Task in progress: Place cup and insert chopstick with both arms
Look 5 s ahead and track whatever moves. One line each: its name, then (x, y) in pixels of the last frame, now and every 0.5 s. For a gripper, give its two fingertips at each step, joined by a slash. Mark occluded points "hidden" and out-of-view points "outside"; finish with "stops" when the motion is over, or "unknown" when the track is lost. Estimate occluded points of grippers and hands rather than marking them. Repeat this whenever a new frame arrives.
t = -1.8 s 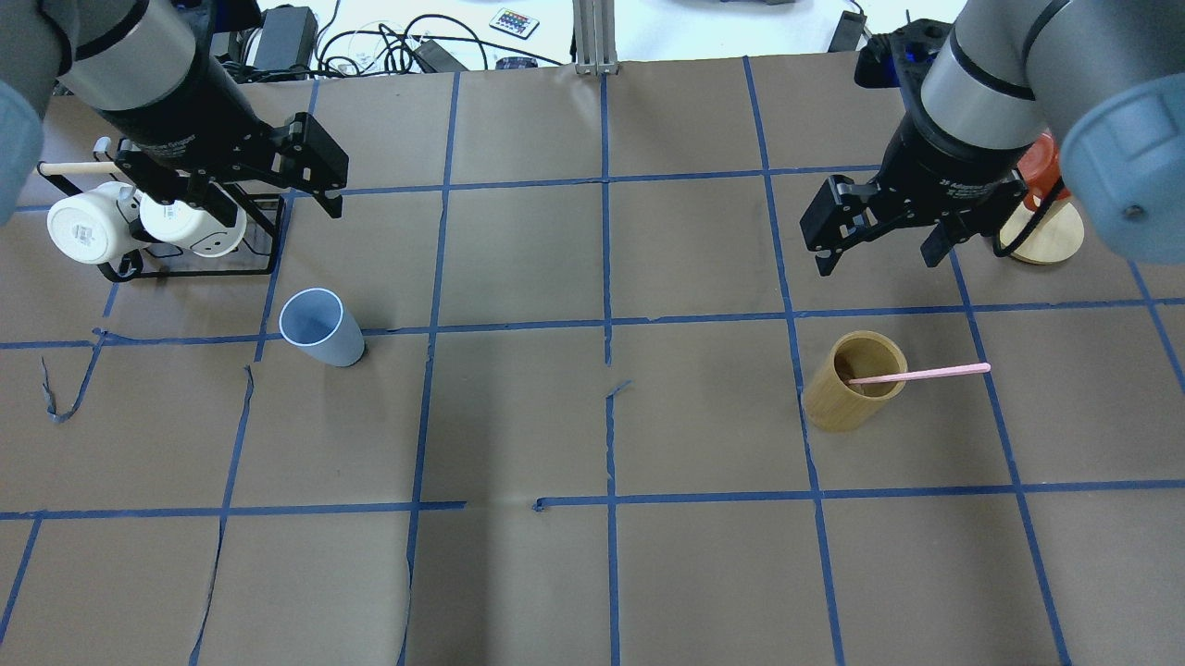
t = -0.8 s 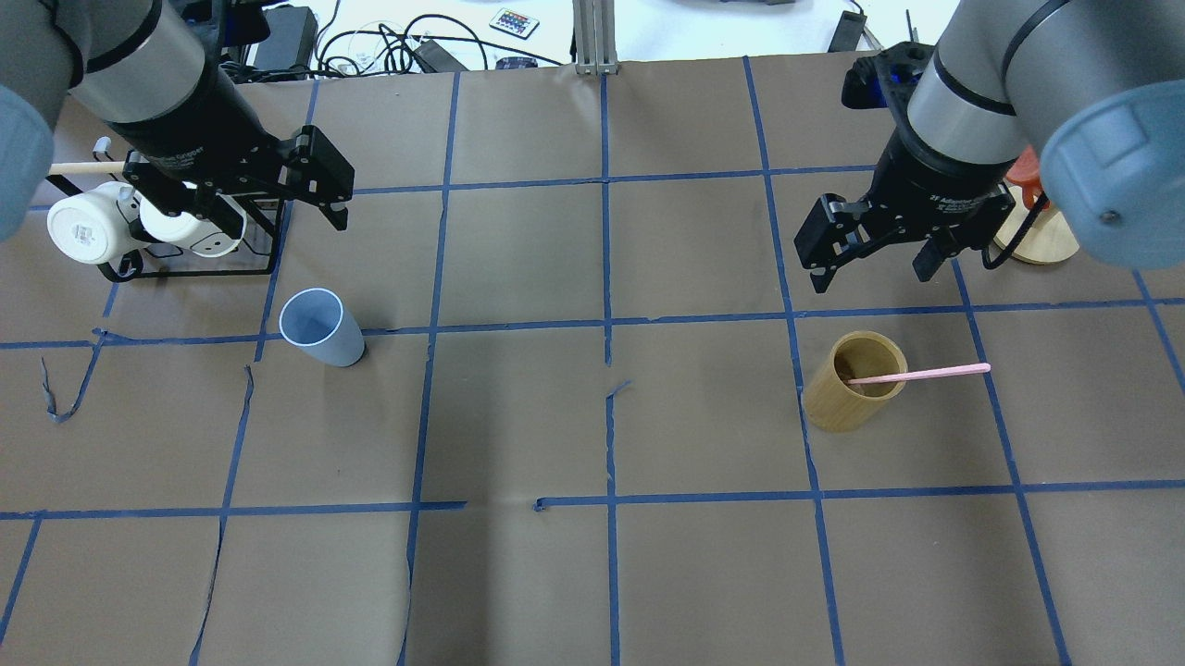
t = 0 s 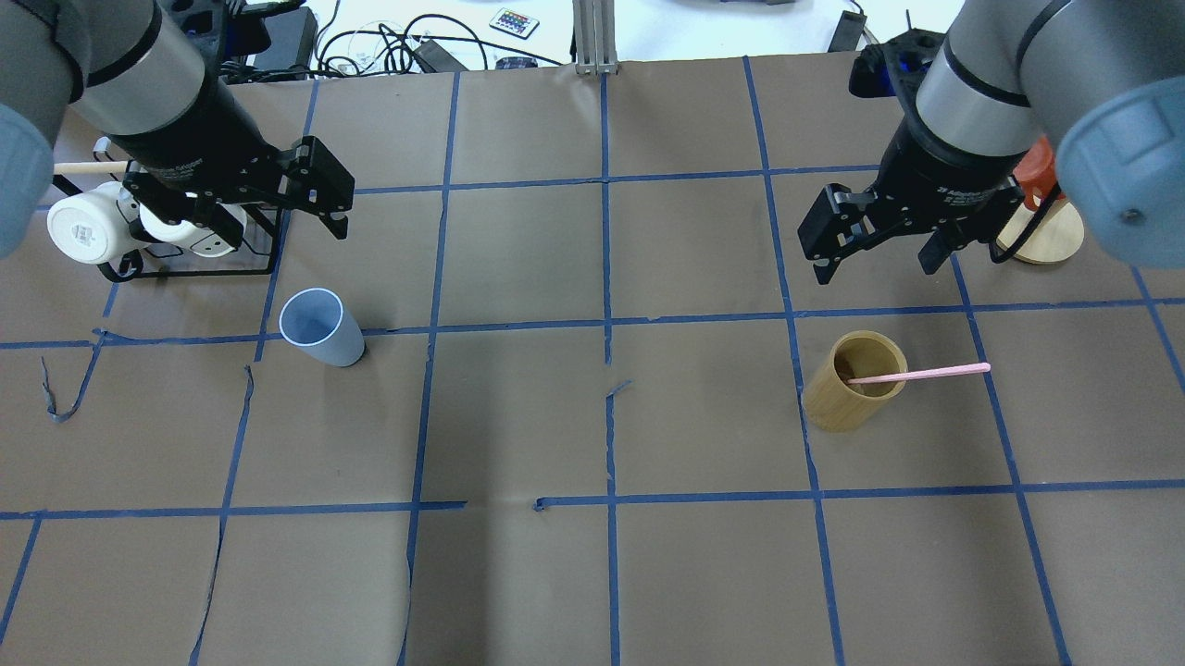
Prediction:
light blue cup: (322, 327) (322, 327) (322, 327) (322, 327) (322, 327) (327, 326) (389, 277) (488, 271) (543, 262) (573, 252) (600, 243)
robot's left gripper: (244, 239)/(340, 230) (222, 278)/(308, 274) (208, 292)/(284, 287) (232, 306)/(301, 297) (263, 334)/(319, 326) (300, 334)/(307, 333) (367, 289)/(371, 288) (469, 294)/(473, 293) (540, 250)/(544, 249) (556, 248)/(560, 247) (570, 250)/(573, 249)
robot's right gripper: (822, 277)/(917, 268) (857, 291)/(958, 277) (917, 311)/(1010, 277) (936, 356)/(1008, 312) (937, 396)/(998, 359) (943, 406)/(985, 380) (949, 399)/(978, 381) (949, 390)/(972, 376) (936, 383)/(956, 372) (934, 389)/(961, 374) (938, 393)/(957, 383)

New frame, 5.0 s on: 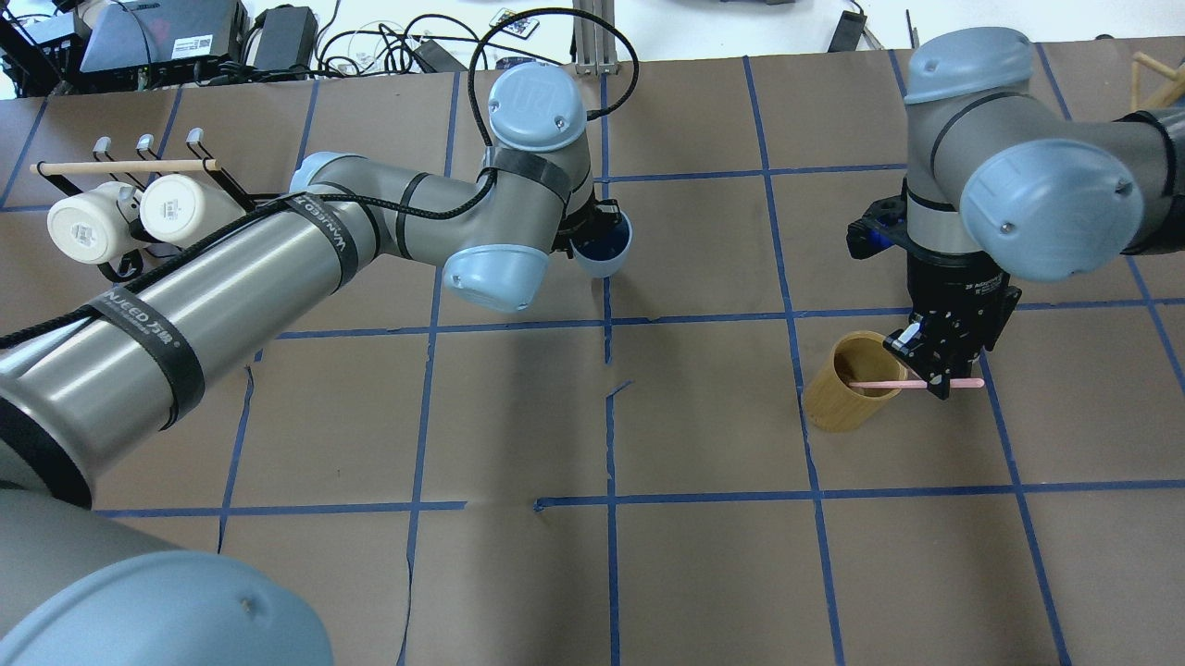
pink chopstick: (905, 385) (908, 382) (903, 376) (901, 368) (911, 356) (878, 327) (796, 280) (714, 233) (665, 219) (633, 223) (622, 228)
robot's left gripper: (569, 249)/(573, 248) (571, 255)/(580, 253) (523, 219)/(582, 212) (391, 183)/(468, 177) (297, 180)/(384, 163) (242, 161)/(335, 139) (193, 163)/(296, 146) (189, 149)/(292, 132) (200, 166)/(301, 150) (207, 174)/(306, 158) (208, 175)/(307, 158)
robot's right gripper: (938, 393)/(958, 382) (939, 396)/(954, 388) (939, 391)/(946, 388) (921, 388)/(928, 385) (945, 374)/(952, 371) (978, 321)/(986, 317) (940, 274)/(949, 271) (758, 232)/(766, 229) (666, 232)/(673, 229) (644, 235)/(651, 232) (640, 237)/(648, 233)

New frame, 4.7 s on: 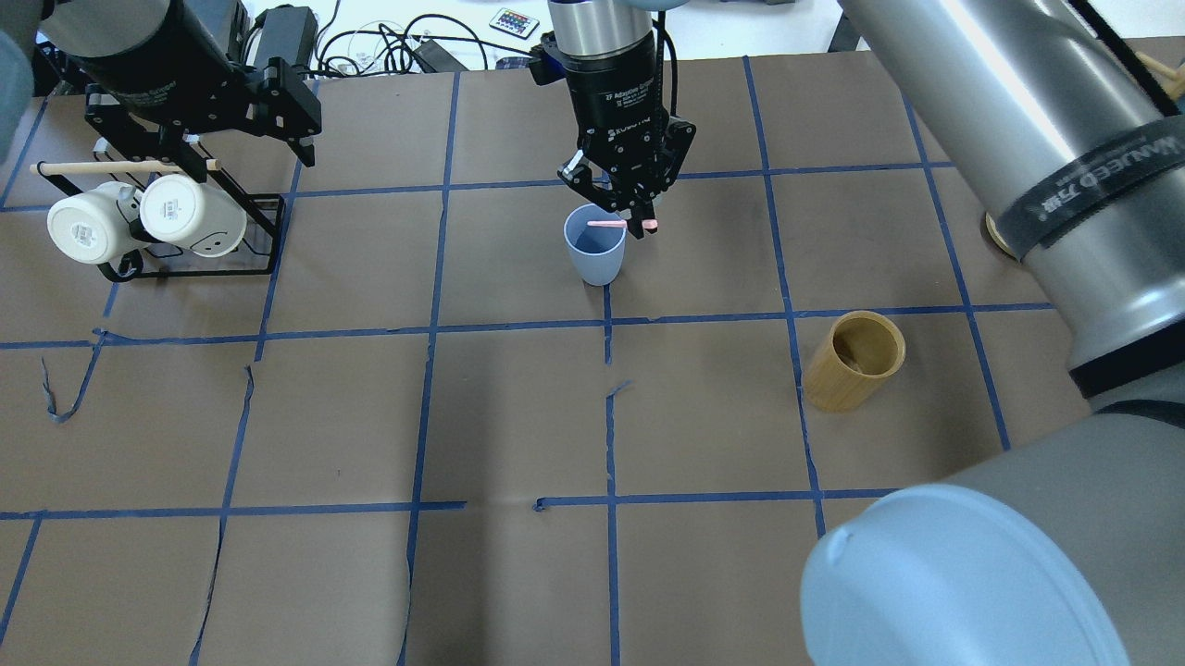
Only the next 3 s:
robot's right gripper: (641, 235)/(648, 231) (642, 239)/(649, 235) (631, 244)/(657, 231) (615, 226)/(681, 193) (700, 159)/(783, 130) (771, 228)/(856, 202) (796, 281)/(886, 255)

